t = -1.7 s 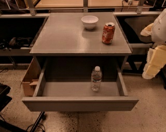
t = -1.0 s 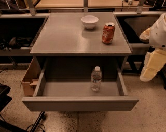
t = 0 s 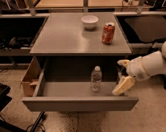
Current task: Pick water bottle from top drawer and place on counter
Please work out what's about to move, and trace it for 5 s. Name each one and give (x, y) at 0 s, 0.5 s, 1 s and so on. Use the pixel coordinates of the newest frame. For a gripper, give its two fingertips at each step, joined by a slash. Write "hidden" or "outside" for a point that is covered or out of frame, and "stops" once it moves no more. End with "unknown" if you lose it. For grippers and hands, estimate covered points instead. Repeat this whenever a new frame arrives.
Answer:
clear plastic water bottle: (96, 79) (96, 79) (96, 79) (96, 79) (96, 80) (95, 80) (96, 79) (94, 72) (88, 56) (82, 39) (78, 33)
robot gripper with yellow fingers: (114, 93)/(118, 62) (107, 92)/(113, 63) (101, 91)/(108, 63) (97, 89)/(104, 64) (93, 85)/(98, 67) (89, 81)/(93, 69) (88, 78)/(92, 69) (87, 71)/(90, 62) (80, 53)/(84, 45) (74, 34)/(77, 27) (69, 28)/(73, 21)

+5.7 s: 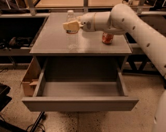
clear plastic water bottle: (72, 31) (67, 28) (64, 24) (59, 25) (56, 25) (54, 25) stops
robot gripper with yellow fingers: (64, 26)/(68, 20) (59, 22)/(63, 17) (55, 19)/(60, 15) (50, 19)/(54, 15) (47, 19)/(51, 15) (45, 20)/(50, 15) (45, 20)/(50, 15) (44, 22)/(50, 15) (46, 22)/(52, 13) (51, 20)/(57, 11) (60, 16)/(67, 5)

